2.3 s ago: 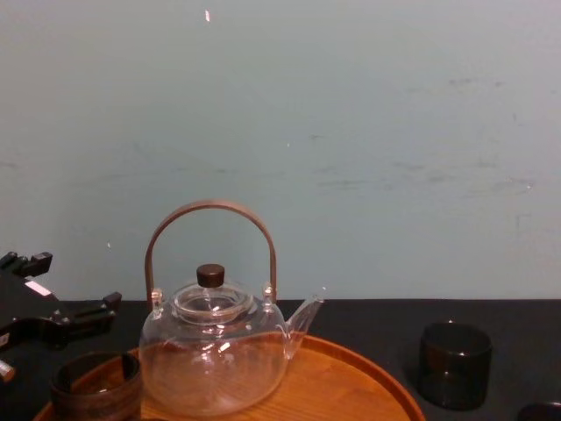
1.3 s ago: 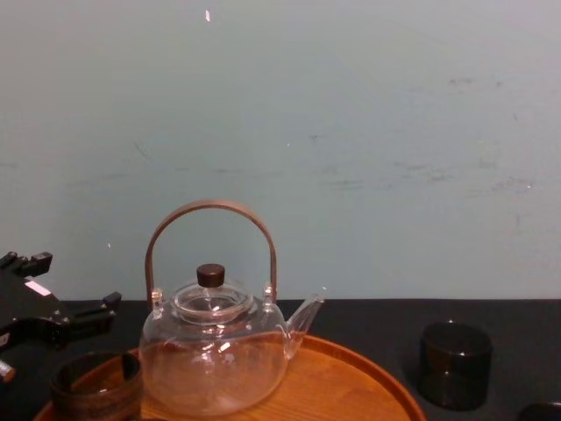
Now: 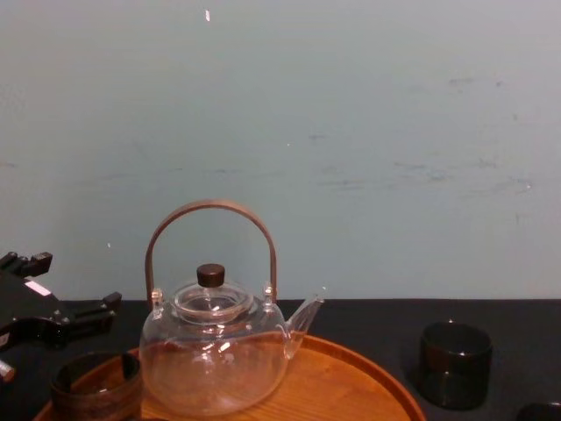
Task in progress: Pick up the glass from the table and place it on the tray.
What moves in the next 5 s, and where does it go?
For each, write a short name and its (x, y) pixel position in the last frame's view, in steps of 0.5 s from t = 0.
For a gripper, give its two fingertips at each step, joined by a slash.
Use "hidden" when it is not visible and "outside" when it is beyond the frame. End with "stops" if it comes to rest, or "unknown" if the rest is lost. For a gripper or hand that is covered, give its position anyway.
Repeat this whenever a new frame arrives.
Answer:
dark tinted glass: (541, 413) (537, 401) (529, 385) (457, 362) (383, 373) (327, 391) (306, 406) (306, 415) (309, 418) stops
right gripper: outside outside (517, 387)/(557, 341) (439, 361)/(476, 311) (364, 378)/(399, 320) (307, 404)/(342, 346) (285, 419)/(321, 382) (284, 419)/(320, 409) (286, 419)/(322, 416) (289, 419)/(325, 414) (351, 409)/(398, 390)

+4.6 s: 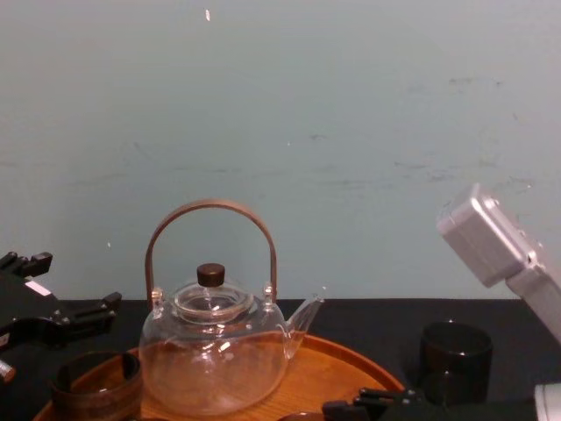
right gripper: (289, 419)/(325, 414) (367, 405)/(416, 384) (444, 390)/(507, 355) (500, 382)/(559, 339) (515, 384)/(559, 343) (498, 379)/(546, 343) (471, 370)/(524, 336) (451, 367)/(503, 334) (435, 367)/(485, 337) (428, 368)/(478, 337) (424, 362)/(473, 331)

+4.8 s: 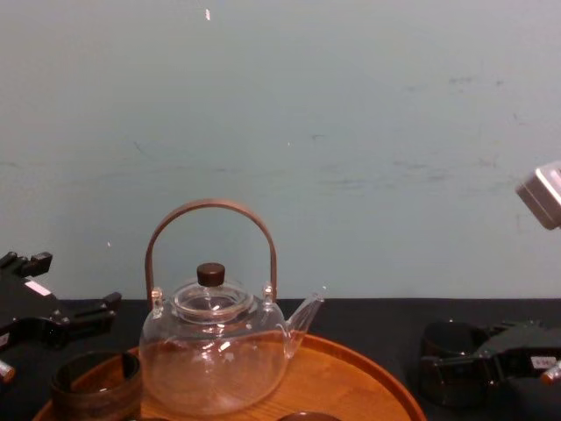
dark tinted glass: (456, 363) (455, 349) (454, 334) (444, 316) (398, 293) (357, 322) (350, 357) (349, 377) (351, 384) stops
right gripper: (423, 368)/(473, 338) (424, 353)/(473, 322) (425, 337)/(472, 306) (418, 318)/(462, 286) (374, 296)/(415, 260) (332, 326)/(373, 288) (326, 365)/(366, 323) (322, 387)/(362, 343) (324, 397)/(363, 352) stops

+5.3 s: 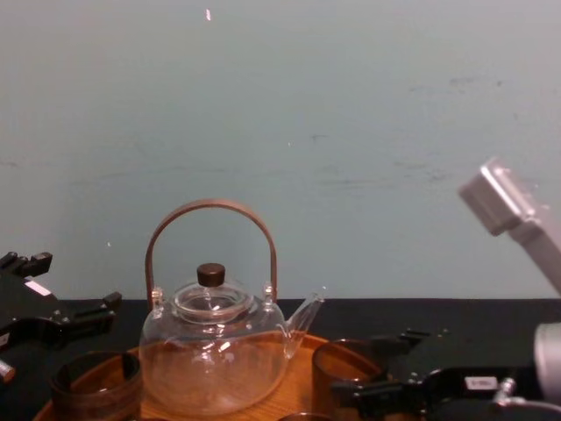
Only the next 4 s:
right gripper: (334, 394)/(372, 347) (401, 379)/(435, 326) (447, 338)/(496, 296) (494, 296)/(558, 267) (496, 305)/(559, 275) stops

